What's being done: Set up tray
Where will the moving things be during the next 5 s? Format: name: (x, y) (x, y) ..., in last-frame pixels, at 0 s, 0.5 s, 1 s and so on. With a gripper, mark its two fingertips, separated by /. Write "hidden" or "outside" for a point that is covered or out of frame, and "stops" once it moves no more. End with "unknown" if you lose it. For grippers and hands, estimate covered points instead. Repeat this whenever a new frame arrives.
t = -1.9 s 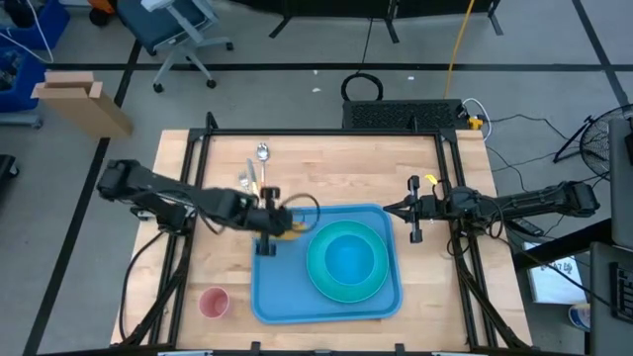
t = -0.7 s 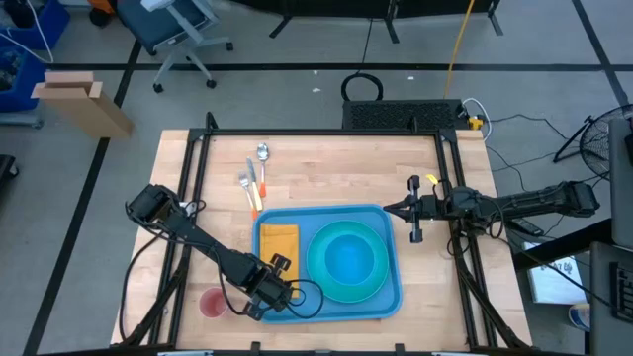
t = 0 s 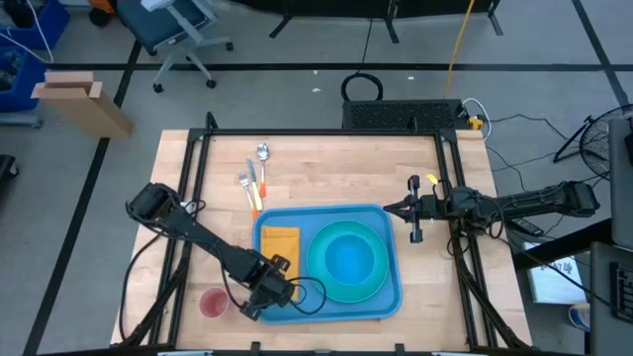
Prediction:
robot's left gripper: (279, 288)/(271, 300) (268, 210)/(267, 220) (249, 174)/(249, 174) (249, 167)/(249, 167) (249, 164)/(249, 164) (252, 171)/(253, 171) (248, 171)/(249, 172) (278, 152)/(283, 157) (274, 159)/(287, 168) (287, 172)/(294, 181) (295, 180)/(295, 180)

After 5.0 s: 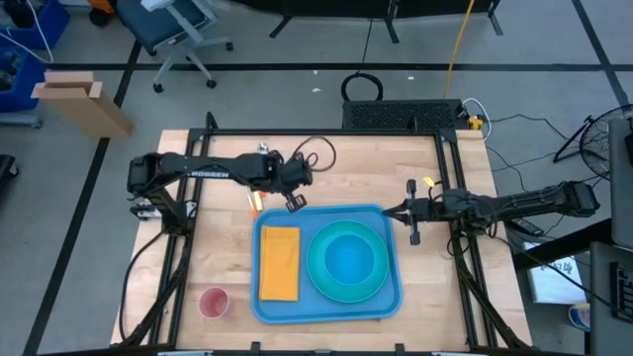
green plate: (347, 261) (347, 261) (347, 261) (347, 261) (347, 261) (346, 261) (346, 261) (350, 260) (359, 268) stops
blue bowl: (349, 259) (349, 259) (349, 259) (349, 259) (349, 259) (349, 259) (349, 259) (353, 258) (364, 267) (369, 268) (369, 266)
robot's left gripper: (295, 180)/(295, 180) (269, 172)/(270, 172) (253, 183)/(253, 183) stops
robot's right gripper: (382, 212)/(382, 212) (385, 218)/(385, 218) (397, 219)/(397, 219) (394, 234)/(395, 230) (381, 238)/(383, 229) (377, 239)/(379, 230) (376, 242)/(377, 234) (376, 245)/(378, 236) (377, 239)/(378, 236) (376, 236)/(378, 232) (376, 234)/(378, 225)

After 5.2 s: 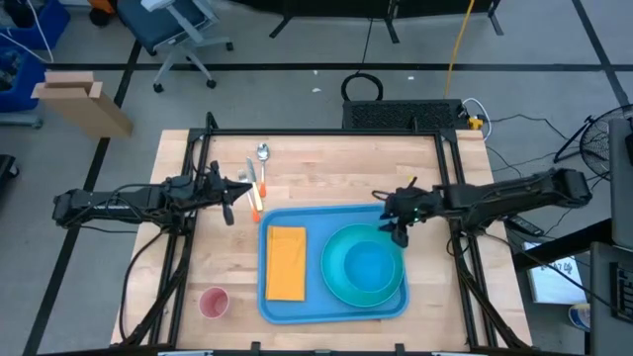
robot's left gripper: (253, 185)/(254, 186) (247, 161)/(247, 161) (268, 155)/(269, 156) (265, 160)/(275, 163) (279, 167)/(289, 169) (269, 164)/(278, 165) (278, 173)/(285, 176) (250, 210)/(255, 217) (220, 258)/(221, 269) (223, 275)/(225, 291) (214, 277)/(215, 301)
robot's right gripper: (378, 228)/(379, 218) (386, 186)/(387, 182) (385, 188)/(385, 187) (385, 200)/(385, 200) stops

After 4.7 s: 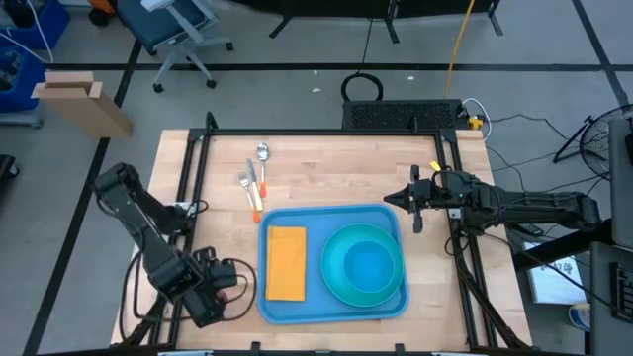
pink cup: (214, 303) (214, 303) hidden hidden (242, 266) (270, 248) (298, 229) (309, 223) (310, 224) stops
robot's left gripper: (221, 279)/(223, 301) (213, 275)/(214, 298) (210, 278)/(211, 292) (223, 281)/(223, 282) (250, 242)/(250, 242) (295, 216)/(295, 216) (310, 209)/(310, 209) (316, 212)/(316, 212) (317, 217)/(317, 217) (319, 219)/(318, 221) (326, 209)/(321, 219)

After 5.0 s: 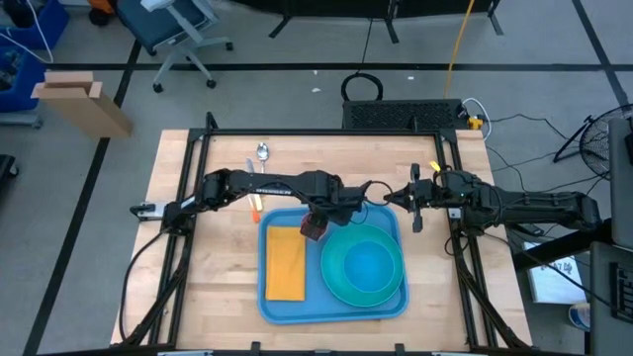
orange-handled spoon: (263, 169) (263, 169) (263, 169) (263, 169) (263, 169) (263, 169) (263, 169) (267, 170) (274, 163) (285, 143) (296, 126)
robot's left gripper: (326, 209)/(321, 219) (320, 196)/(315, 208) (296, 159)/(298, 167) (257, 155)/(258, 156) (256, 163)/(262, 169) (259, 168)/(267, 175) (259, 169)/(267, 176) (264, 174)/(267, 177) (270, 168)/(270, 169) (281, 145)/(281, 146) (298, 127)/(299, 127)
robot's right gripper: (384, 197)/(384, 196) (384, 197)/(384, 197) (384, 198)/(384, 198) (382, 183)/(382, 183) (377, 185)/(377, 185) (377, 186)/(377, 186) (377, 185)/(377, 185) (377, 185)/(377, 185) (377, 185)/(377, 185) (377, 184)/(377, 184) (372, 164)/(373, 158)

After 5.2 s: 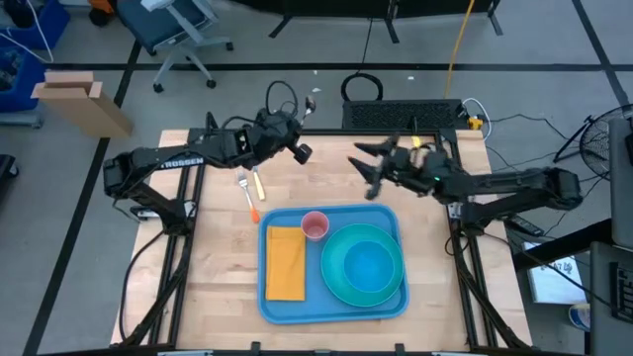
orange-handled spoon: (300, 123) (304, 127) (305, 129) (308, 131) (312, 134) (313, 137) (313, 139) (313, 141) (308, 164) (295, 219) (283, 262)
robot's left gripper: (302, 123)/(302, 124) (303, 125)/(303, 125) (304, 125)/(305, 126) (312, 130)/(312, 131) (312, 130)/(312, 130) (313, 129)/(313, 129) (316, 132)/(316, 132) (299, 150)/(301, 154) (260, 172)/(261, 172) (250, 172)/(251, 174) (250, 172)/(251, 174)
robot's right gripper: (350, 155)/(355, 143) (321, 128)/(331, 116) (326, 124)/(336, 112) (326, 119)/(335, 107) (332, 116)/(334, 113) (332, 118)/(334, 116) (332, 118)/(332, 117) (331, 109)/(331, 109) (320, 118)/(320, 118) (295, 192)/(295, 192) (278, 228)/(278, 228)

